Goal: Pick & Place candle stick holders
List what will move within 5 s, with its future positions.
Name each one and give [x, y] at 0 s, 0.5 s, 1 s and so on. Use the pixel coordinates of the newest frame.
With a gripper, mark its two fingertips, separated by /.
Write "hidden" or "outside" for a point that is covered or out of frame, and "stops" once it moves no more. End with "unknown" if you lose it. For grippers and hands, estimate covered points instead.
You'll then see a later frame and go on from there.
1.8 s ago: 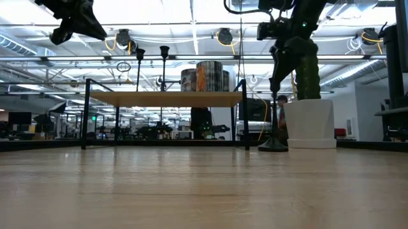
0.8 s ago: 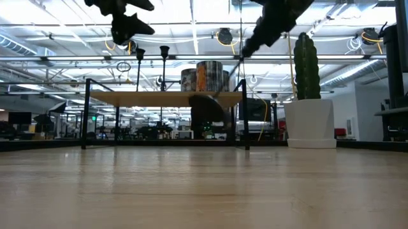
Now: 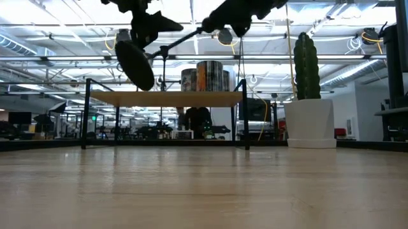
black candlestick holder: [170, 49] [158, 25] [155, 19] [153, 14] [153, 10] [153, 10] [152, 14] [152, 19] [150, 25] [147, 32] [145, 39]
robot's left gripper: [182, 29]/outside [196, 36]/outside [205, 29]/outside [203, 17]/outside [202, 9]/[202, 4] [201, 10]/[202, 4] [195, 22]/[196, 16] [190, 24]/[190, 19] [170, 4]/[171, 1] [153, 10]/[155, 8] [157, 28]/[159, 27]
robot's right gripper: [214, 23]/[214, 24] [211, 3]/[211, 3] outside outside outside outside outside/[211, 13] [248, 15]/[241, 28] [278, 32]/[274, 38] [282, 36]/[282, 36] [283, 44]/[283, 44]

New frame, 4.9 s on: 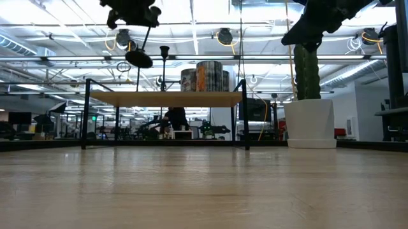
black candlestick holder: [145, 38] [144, 47] [144, 57] [143, 65] stops
robot's left gripper: [157, 22]/[159, 21] [149, 32]/[151, 32] [145, 40]/[146, 39] [151, 51]/[153, 51] [151, 54]/[153, 53] [150, 56]/[153, 55] [147, 58]/[153, 56] [146, 58]/[155, 55] [139, 56]/[149, 53] [139, 46]/[147, 40] [135, 21]/[137, 7]

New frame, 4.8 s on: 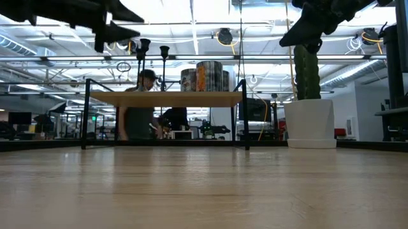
robot's left gripper: [141, 33]/[145, 22] [129, 4]/[129, 3] [127, 2]/outside outside outside outside outside [79, 14]/[73, 10] [83, 24]/[78, 20] [90, 40]/[86, 36] [92, 49]/[89, 46]
robot's right gripper: [281, 45]/[281, 45] [296, 36]/[296, 36] [300, 30]/[300, 30] [301, 9]/[301, 9] [307, 0]/[307, 0] [315, 13]/[315, 13] [318, 20]/[318, 20] [319, 41]/[319, 41] [320, 57]/[320, 57] stops

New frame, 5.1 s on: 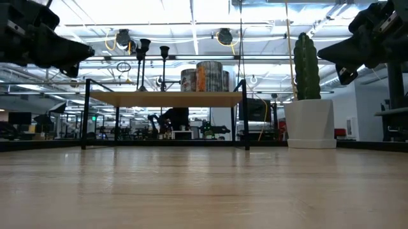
robot's right gripper: [320, 55]/[320, 55] [315, 60]/[315, 60] stops

